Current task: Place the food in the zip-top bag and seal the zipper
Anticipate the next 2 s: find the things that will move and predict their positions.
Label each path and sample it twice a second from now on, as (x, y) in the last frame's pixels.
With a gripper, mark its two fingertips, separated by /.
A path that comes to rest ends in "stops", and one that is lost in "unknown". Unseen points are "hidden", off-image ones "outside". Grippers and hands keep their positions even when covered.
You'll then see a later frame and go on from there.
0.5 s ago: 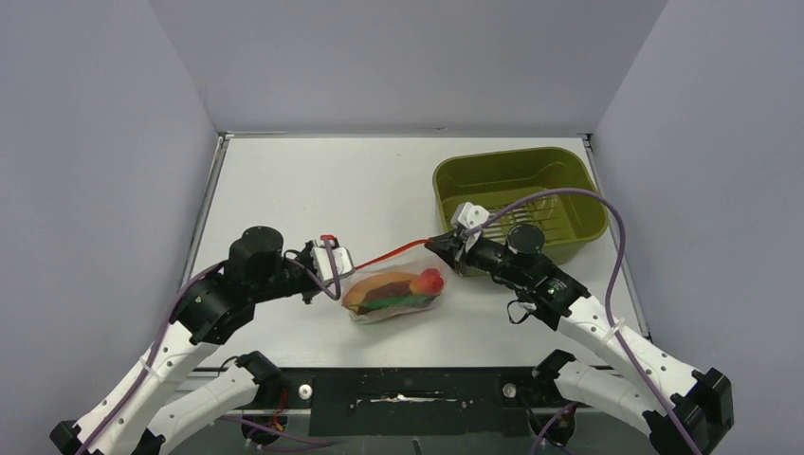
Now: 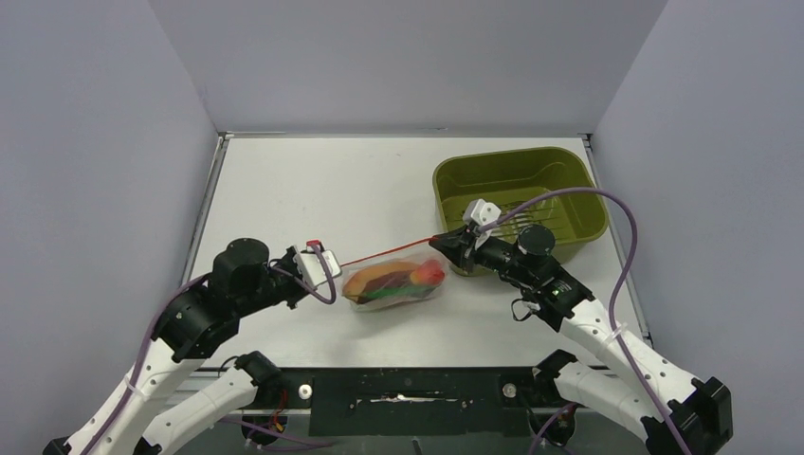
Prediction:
clear zip-top bag of toy food with red zipper: (394, 275) (387, 282) (381, 253) (347, 237) (330, 240)
robot's left gripper: (325, 269)/(326, 270) (322, 269)/(322, 270) (318, 246)/(319, 246) (280, 223)/(280, 223) (259, 221)/(280, 213)
robot's right gripper: (432, 238)/(432, 238) (422, 235)/(422, 235) (411, 207)/(425, 186) (428, 206)/(457, 179) (451, 216)/(484, 205)

